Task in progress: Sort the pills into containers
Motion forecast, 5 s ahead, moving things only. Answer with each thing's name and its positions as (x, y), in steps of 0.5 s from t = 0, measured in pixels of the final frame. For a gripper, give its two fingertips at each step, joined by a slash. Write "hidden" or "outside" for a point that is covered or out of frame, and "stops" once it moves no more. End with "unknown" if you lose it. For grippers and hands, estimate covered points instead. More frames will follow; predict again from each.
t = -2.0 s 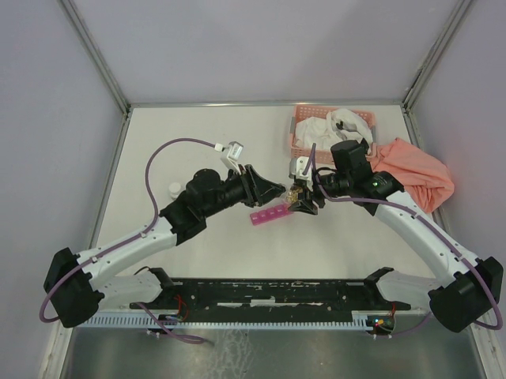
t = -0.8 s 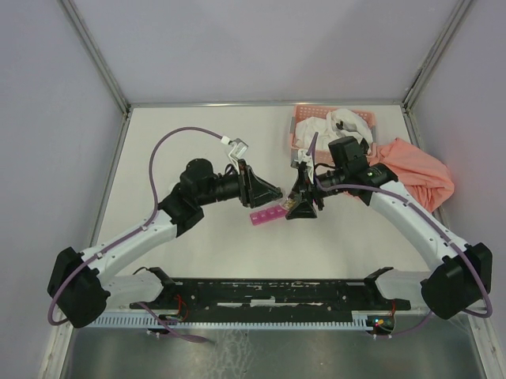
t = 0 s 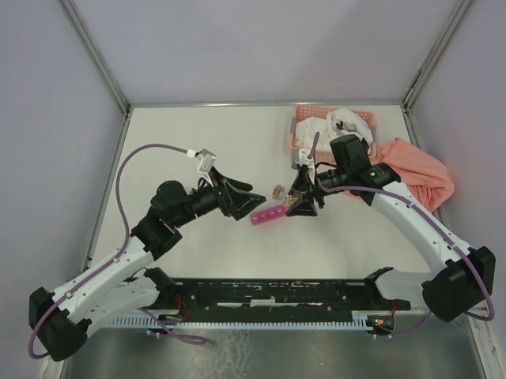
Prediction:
robot's left gripper: (252, 186)/(265, 197) (250, 186)/(261, 185) (257, 180)/(272, 172) (268, 183)/(284, 174) (276, 188)/(289, 180) (278, 187)/(286, 182) (279, 187)/(288, 184) (274, 179)/(281, 181) (264, 179)/(278, 184) (249, 186)/(263, 190) (267, 179)/(282, 171)
robot's right gripper: (286, 213)/(285, 197) (293, 207)/(293, 189) (292, 204)/(294, 186) (292, 204)/(293, 186) (291, 205)/(292, 187) (292, 205)/(293, 187) (291, 208)/(293, 191) (280, 208)/(281, 196) (279, 207)/(278, 195) (285, 206)/(286, 189) (290, 199)/(293, 181)

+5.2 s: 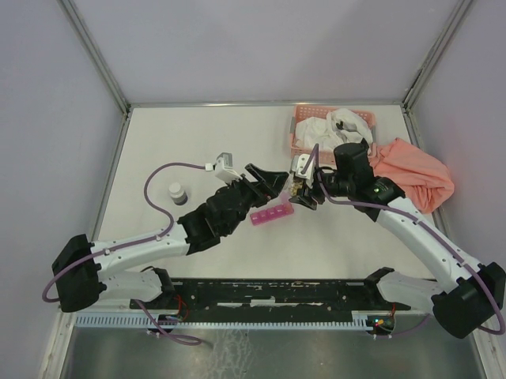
robot's left gripper: (270, 181)/(286, 172) (276, 180)/(289, 173) (279, 181)/(288, 176) (280, 185)/(288, 184) (276, 177)/(282, 181) (249, 179)/(261, 187) (257, 184)/(270, 179) (267, 184)/(281, 173) (271, 183)/(284, 173) (278, 182)/(285, 176) (277, 184)/(284, 182)
robot's right gripper: (289, 199)/(292, 182) (289, 199)/(292, 182) (289, 200)/(292, 183) (286, 208)/(289, 194) (279, 205)/(278, 195) (285, 204)/(286, 190) (290, 200)/(293, 182) (289, 200)/(293, 182) (289, 200)/(292, 182) (289, 201)/(292, 184) (285, 209)/(287, 194)

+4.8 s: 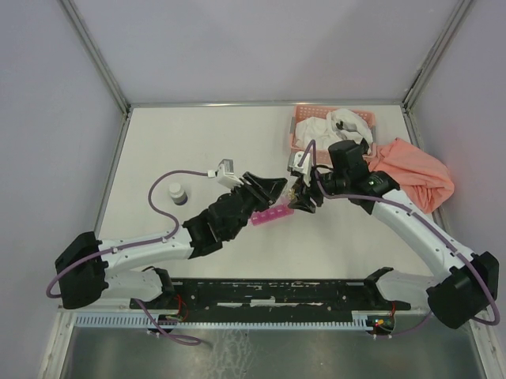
robot's left gripper: (278, 184)/(286, 180) (279, 180)/(284, 183) (264, 178)/(276, 184) (239, 187)/(251, 191) (253, 186)/(269, 178) (260, 186)/(280, 174) (268, 186)/(283, 175) (274, 184)/(283, 176) (275, 184)/(283, 178) (270, 184)/(277, 185) (249, 181)/(261, 188)
robot's right gripper: (288, 206)/(290, 189) (283, 208)/(283, 198) (284, 206)/(284, 194) (291, 204)/(292, 187) (289, 206)/(290, 188) (288, 206)/(289, 188) (288, 204)/(290, 187) (287, 203)/(290, 186) (286, 204)/(289, 187) (276, 210)/(276, 200) (279, 206)/(279, 194)

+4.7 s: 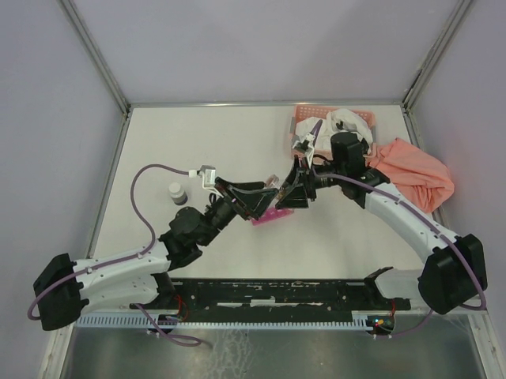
robot's left gripper: (264, 182)/(277, 188) (238, 183)/(250, 189) (250, 179)/(266, 171) (258, 180)/(276, 169) (267, 180)/(285, 169) (272, 183)/(285, 174) (274, 183)/(284, 174) stops
robot's right gripper: (276, 206)/(275, 195) (285, 206)/(286, 190) (288, 204)/(290, 186) stops

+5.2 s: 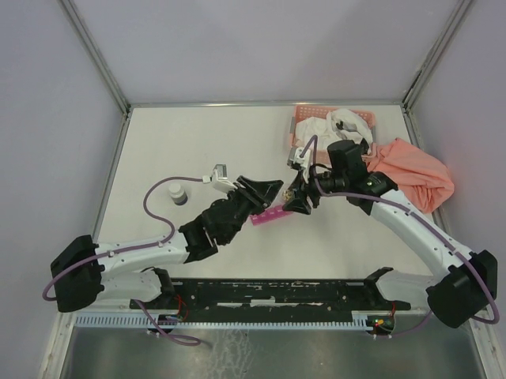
clear pill bottle: (286, 192) (286, 186) (286, 180) (289, 187) (290, 185) (290, 185) (291, 185) (291, 186) (288, 185) stops
robot's left gripper: (275, 186)/(281, 181) (280, 176)/(287, 179) (273, 181)/(286, 191) (256, 183)/(270, 190) (266, 179)/(282, 170) (272, 179)/(285, 170) (277, 180)/(286, 172) (280, 181)/(287, 175) (279, 180)/(285, 178) (277, 172)/(282, 179) (250, 174)/(262, 181)
robot's right gripper: (283, 207)/(286, 192) (281, 202)/(281, 193) (282, 198)/(282, 187) (286, 202)/(289, 186) (288, 200)/(292, 184) (288, 200)/(292, 184) (288, 200)/(292, 183) (288, 201)/(293, 184) (283, 204)/(286, 191) (278, 201)/(277, 191) (285, 201)/(287, 186)

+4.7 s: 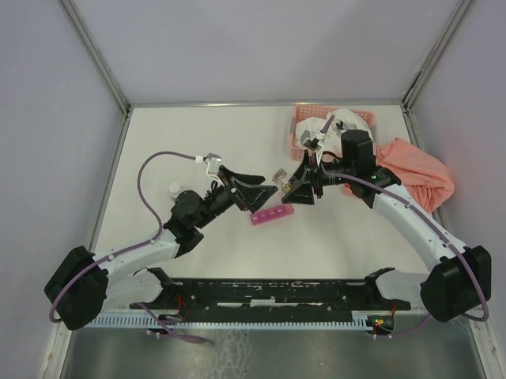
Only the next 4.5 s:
robot's left gripper: (264, 177)/(276, 186) (252, 177)/(265, 178) (268, 179)/(286, 170) (275, 177)/(288, 169) (279, 176)/(287, 171) (279, 174)/(285, 173) (280, 171)/(287, 178) (253, 172)/(265, 178) (262, 182)/(277, 173) (274, 182)/(287, 174)
robot's right gripper: (282, 200)/(282, 188) (285, 200)/(288, 184) (286, 198)/(290, 182) (286, 199)/(290, 182) (286, 199)/(291, 183) (280, 200)/(283, 188) (280, 200)/(280, 190) (284, 205)/(285, 191) (286, 203)/(289, 187) (286, 203)/(290, 187)

